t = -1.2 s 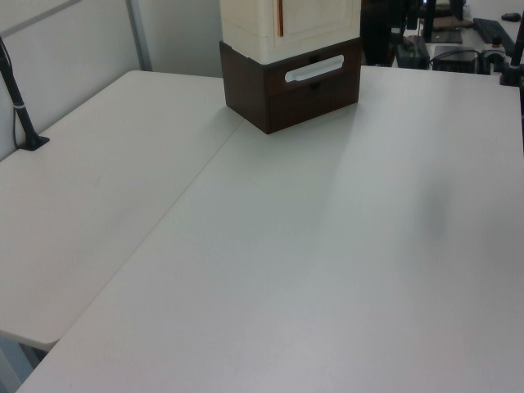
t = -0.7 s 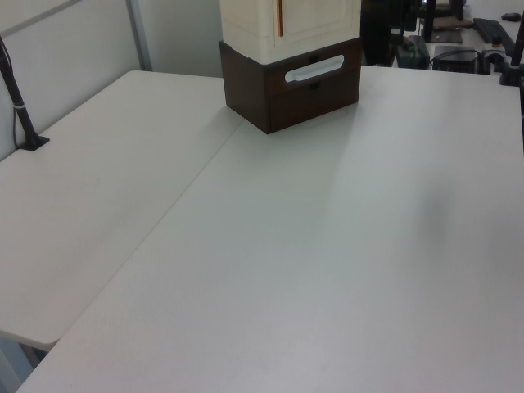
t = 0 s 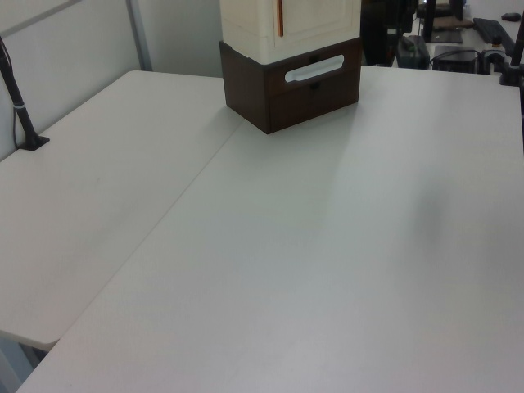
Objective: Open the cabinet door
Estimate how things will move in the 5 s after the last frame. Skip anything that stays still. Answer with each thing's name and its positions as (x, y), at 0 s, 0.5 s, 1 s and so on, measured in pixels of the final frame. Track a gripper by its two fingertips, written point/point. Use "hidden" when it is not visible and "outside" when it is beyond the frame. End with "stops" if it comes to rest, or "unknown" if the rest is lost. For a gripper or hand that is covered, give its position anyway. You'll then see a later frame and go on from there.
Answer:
cream cabinet door with brown handle: (313, 13) (313, 13) (313, 13) (313, 13) (313, 13) (312, 13) (313, 14) (320, 15) (334, 18) (353, 19) (370, 18)
gripper: (406, 30)/(393, 43) (357, 27)/(339, 37) (311, 25)/(288, 32) (297, 12)/(274, 16) (291, 13)/(269, 17) (279, 15)/(272, 16) (281, 15)/(275, 16) (294, 20)/(289, 21) (320, 28)/(314, 30) (378, 36)/(360, 44) (419, 40)/(406, 50)

